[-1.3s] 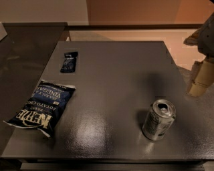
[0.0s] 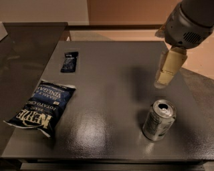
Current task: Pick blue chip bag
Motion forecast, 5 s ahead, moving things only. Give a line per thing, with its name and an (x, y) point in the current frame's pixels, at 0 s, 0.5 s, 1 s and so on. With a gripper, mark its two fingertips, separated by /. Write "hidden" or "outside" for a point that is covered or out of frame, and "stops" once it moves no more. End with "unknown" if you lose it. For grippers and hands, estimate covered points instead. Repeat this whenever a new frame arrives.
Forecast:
blue chip bag: (43, 108) (43, 108) (43, 108) (43, 108) (43, 108) (43, 108) (43, 108) (43, 108) (42, 106) (43, 99) (45, 85)
robot gripper: (159, 87)/(156, 35) (136, 89)/(133, 38) (113, 92)/(109, 42) (99, 102)/(86, 53) (85, 112)/(64, 65) (77, 115)/(47, 75) (71, 115)/(34, 81) (67, 111)/(33, 87) (62, 107)/(37, 92) (59, 99)/(43, 89) (60, 85)/(46, 75)

